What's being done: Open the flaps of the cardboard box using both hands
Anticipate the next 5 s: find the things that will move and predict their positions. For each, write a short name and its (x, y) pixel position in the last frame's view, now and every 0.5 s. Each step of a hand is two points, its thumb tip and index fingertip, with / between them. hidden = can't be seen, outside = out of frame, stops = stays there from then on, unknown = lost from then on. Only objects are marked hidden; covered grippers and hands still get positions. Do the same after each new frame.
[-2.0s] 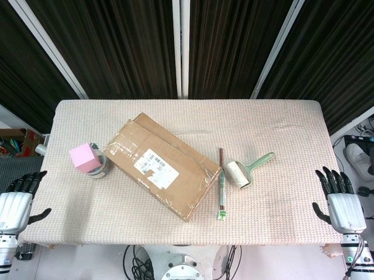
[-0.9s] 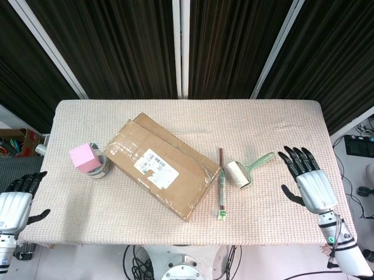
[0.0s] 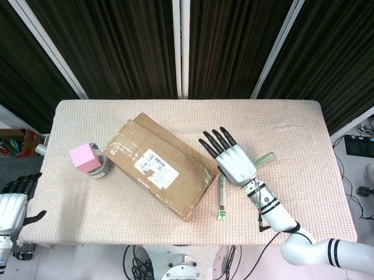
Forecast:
cardboard box: (162, 167) (162, 167) (161, 168) (159, 169) (159, 169) (149, 178) (153, 175) stops
left robot hand: (46, 211)/(41, 173) (45, 212)/(41, 173) (44, 212)/(39, 174) (43, 212)/(38, 174) (40, 213)/(33, 174) (38, 213)/(31, 175) (45, 208)/(40, 170) (84, 189)/(87, 152) (125, 182)/(134, 147) (140, 182)/(150, 152) (145, 178)/(158, 149)
right robot hand: (216, 167)/(199, 139) (209, 171)/(189, 144) (204, 177)/(181, 146) (188, 184)/(167, 153) (158, 188)/(141, 163) (141, 203)/(117, 178) (163, 190)/(142, 164) (230, 157)/(225, 123) (283, 154)/(291, 117) (287, 152)/(296, 115) (289, 152)/(299, 114)

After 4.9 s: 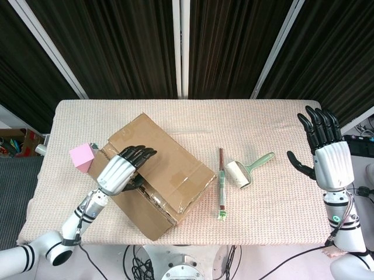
cardboard box: (153, 175) (154, 175) (155, 174) (158, 170) (165, 163) (158, 173) (158, 173) (155, 171) (151, 171) (150, 168) (148, 167)
pink cube: (85, 157) (85, 157) (85, 157) (85, 157) (85, 157) (85, 157) (85, 157) (84, 155) (81, 150) stops
left robot hand: (144, 179)/(157, 152) (148, 175)/(165, 140) (161, 155)/(175, 116) (177, 129)/(189, 92) (192, 118)/(203, 80) (182, 124)/(192, 85) (155, 168)/(167, 131) (150, 165)/(161, 127) (136, 149)/(142, 110) (113, 128)/(116, 88) (95, 114)/(91, 75)
right robot hand: (288, 152)/(299, 114) (290, 153)/(300, 115) (296, 152)/(308, 114) (306, 149)/(324, 111) (317, 148)/(339, 110) (314, 148)/(335, 108) (306, 148)/(323, 110) (310, 148)/(328, 111) (303, 149)/(319, 111) (301, 149)/(317, 111) (297, 151)/(311, 112)

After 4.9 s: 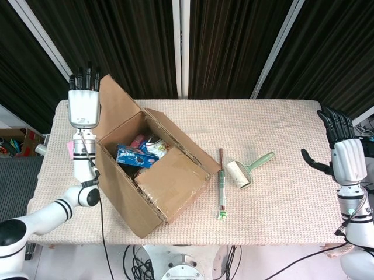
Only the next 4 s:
cardboard box: (148, 166) (151, 171) (151, 171) (151, 171) (151, 171) (154, 173) (155, 174) stops
left robot hand: (100, 107)/(98, 69) (75, 139)/(64, 97) (49, 196)/(41, 154) (39, 207)/(30, 165) (36, 209)/(25, 166) (39, 208)/(29, 166) (46, 207)/(36, 165) (52, 206)/(43, 164) (55, 206)/(47, 164)
right robot hand: (302, 150)/(318, 111) (277, 156)/(283, 117) (232, 155)/(212, 134) (176, 160)/(164, 143) (152, 163)/(146, 147) (155, 163)/(149, 147) (171, 167)/(161, 156) (193, 178)/(180, 173) (206, 192)/(191, 184)

